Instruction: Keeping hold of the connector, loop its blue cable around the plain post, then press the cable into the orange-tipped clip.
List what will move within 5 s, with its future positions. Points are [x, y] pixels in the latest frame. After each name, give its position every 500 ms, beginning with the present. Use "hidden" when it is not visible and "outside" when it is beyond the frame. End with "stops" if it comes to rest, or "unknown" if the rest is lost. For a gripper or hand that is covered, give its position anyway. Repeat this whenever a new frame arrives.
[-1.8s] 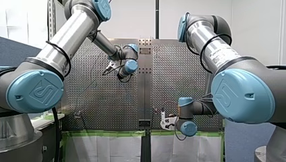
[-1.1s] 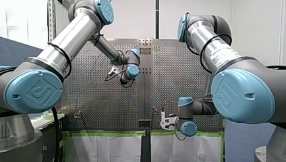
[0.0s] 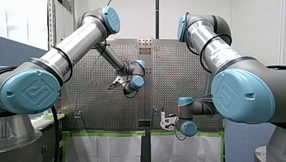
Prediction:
robot's left gripper: [127, 91] [128, 96] [127, 104] [128, 105] [130, 112] [134, 112] [137, 113] [141, 114] [143, 114] [141, 113] [142, 110]

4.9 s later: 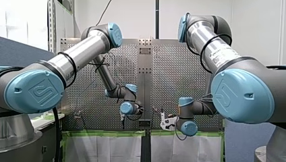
robot's left gripper: [141, 110] [143, 110] [144, 113] [144, 112] [145, 111] [146, 113] [145, 113] [147, 112] [147, 115] [147, 113] [149, 115]

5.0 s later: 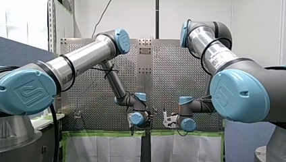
robot's left gripper: [149, 115] [150, 113] [148, 113] [147, 112] [146, 112] [145, 112] [146, 112] [142, 116] stops

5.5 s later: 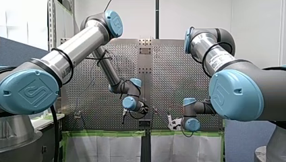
robot's left gripper: [147, 110] [149, 111] [150, 111] [149, 111] [149, 110] [145, 112] [147, 113] [144, 115] [141, 118] [138, 120] [138, 118]
robot's right gripper: [180, 122] [180, 122] [180, 122] [180, 122] [179, 122] [179, 129] [178, 133] [179, 128] [180, 122] stops

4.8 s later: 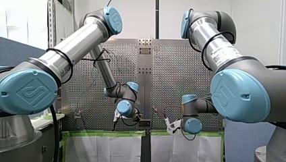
robot's left gripper: [139, 118] [138, 118] [137, 107] [138, 86] [137, 81] [135, 95] [136, 98] [134, 104] [133, 107] [135, 108] [139, 105]
robot's right gripper: [180, 124] [177, 121] [176, 120] [176, 120] [176, 120] [176, 120] [175, 119] [171, 118] [169, 118] stops

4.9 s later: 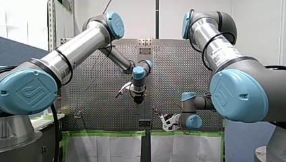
robot's left gripper: [139, 104] [137, 112] [138, 114] [135, 124] [134, 129] [133, 136] [136, 138] [135, 136] [135, 135] [136, 130] [137, 125]

